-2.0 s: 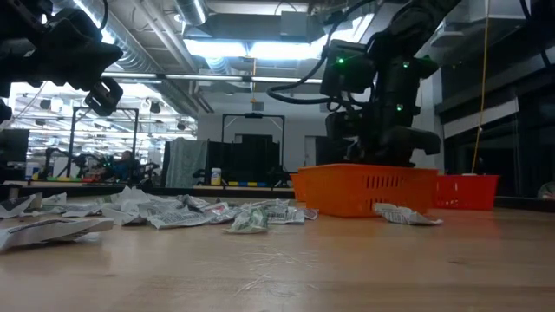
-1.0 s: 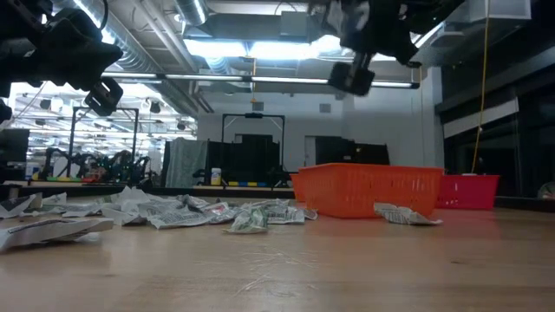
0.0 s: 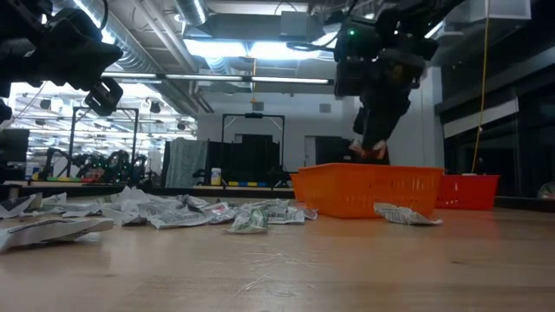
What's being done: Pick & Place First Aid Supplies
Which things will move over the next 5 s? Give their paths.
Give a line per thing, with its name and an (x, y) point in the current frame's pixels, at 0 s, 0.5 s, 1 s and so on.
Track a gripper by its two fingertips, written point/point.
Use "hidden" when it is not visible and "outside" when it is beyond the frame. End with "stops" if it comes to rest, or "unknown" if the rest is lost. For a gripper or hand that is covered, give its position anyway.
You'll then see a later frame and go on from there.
white printed packet: (406, 215) (406, 215) (406, 215) (406, 215) (406, 215) (406, 215) (406, 215) (411, 215) (437, 189) (491, 94) hidden
robot's right gripper: (360, 155)/(360, 155) (366, 149)/(361, 156) (389, 182)/(384, 185) (365, 175)/(366, 173) (351, 100)/(352, 111) (371, 117)/(376, 129) (396, 176)/(403, 180) (395, 232)/(398, 226) (413, 199)/(413, 199) (526, 86)/(526, 87) outside

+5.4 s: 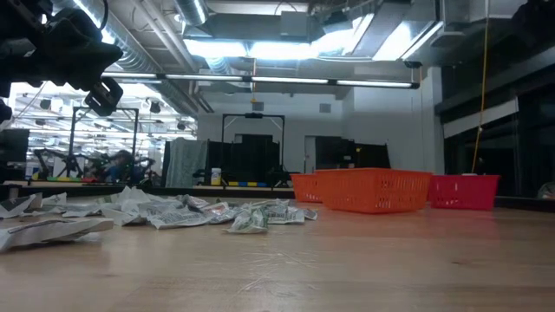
green-printed white packet: (248, 221) (248, 221) (248, 221) (248, 221) (248, 221) (248, 221) (238, 214) (230, 187) (246, 148) (261, 109) (282, 98)
robot's right gripper: outside outside (423, 10)/(383, 62) (291, 131)/(267, 123) (268, 186)/(240, 166) (260, 212)/(234, 190) (251, 211)/(244, 205) (247, 191)/(246, 190) (252, 124)/(252, 124) (259, 90)/(259, 90) (304, 105)/(304, 105)

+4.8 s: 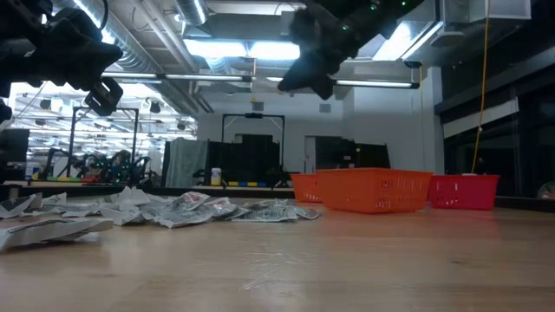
green-printed white packet: (271, 86) (298, 115) (326, 145) hidden hidden hidden hidden hidden hidden hidden hidden
robot's right gripper: (284, 91)/(284, 91) (322, 127)/(322, 127) (337, 148)/(337, 148) (336, 148)/(339, 151) (339, 145)/(340, 150) (339, 131)/(333, 138) (316, 96)/(303, 101) (280, 135)/(267, 130) (257, 191)/(247, 180) (255, 199)/(249, 186) (253, 205)/(246, 192)

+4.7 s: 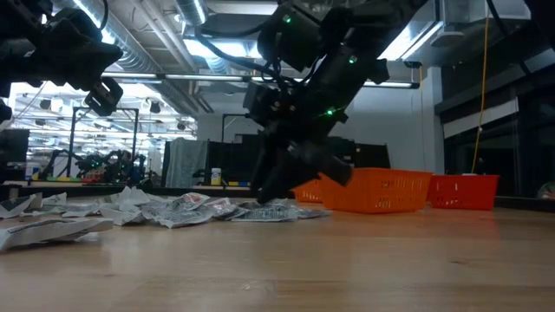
flat white packet: (225, 209) (225, 209) (225, 209) (227, 205) (236, 190) (245, 175) (265, 155) (285, 135) (300, 130) (313, 136) (325, 141)
robot's right gripper: (254, 197)/(248, 185) (247, 201)/(240, 188) (242, 207)/(236, 198) (253, 219)/(249, 215) (254, 216)/(254, 216) (234, 156)/(234, 156) (229, 95)/(229, 95) (272, 108)/(272, 108) (304, 129)/(304, 129) (314, 133)/(314, 133) (315, 133)/(315, 133)

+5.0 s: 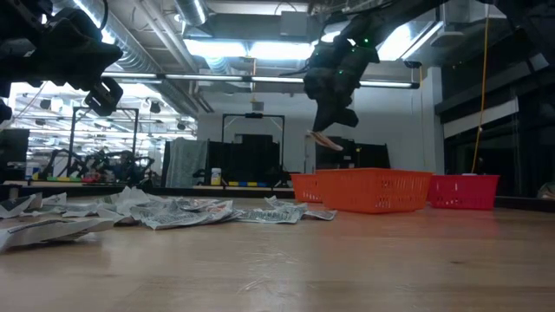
flat white packet: (325, 141) (328, 154) (331, 167) (323, 168) hidden hidden hidden hidden hidden hidden hidden
robot's right gripper: (315, 133)/(315, 133) (326, 149)/(326, 149) (325, 163)/(325, 163) (319, 160)/(321, 162) (296, 125)/(300, 133) (266, 80)/(267, 90) (259, 50)/(256, 64) (246, 66)/(238, 80) (231, 87)/(225, 101) (214, 95)/(207, 107) (185, 152)/(183, 156)

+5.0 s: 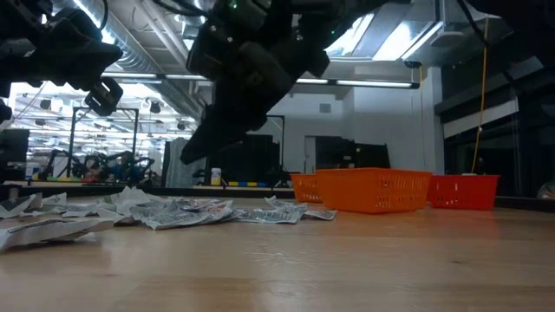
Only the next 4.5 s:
red-printed white packet: (196, 205) (196, 205) (196, 206) (196, 205) (196, 205) (198, 199) (226, 161) (255, 122) (298, 123) (349, 136)
large white printed packet: (173, 218) (173, 218) (173, 218) (160, 220) stops
robot's right gripper: (185, 152)/(183, 156) (189, 178)/(188, 182) (194, 196)/(194, 202) (199, 188)/(198, 200) (203, 197)/(203, 198) (203, 188)/(203, 188) (208, 128)/(208, 128) (260, 113)/(260, 113) (295, 118)/(295, 118) (357, 135)/(357, 135)

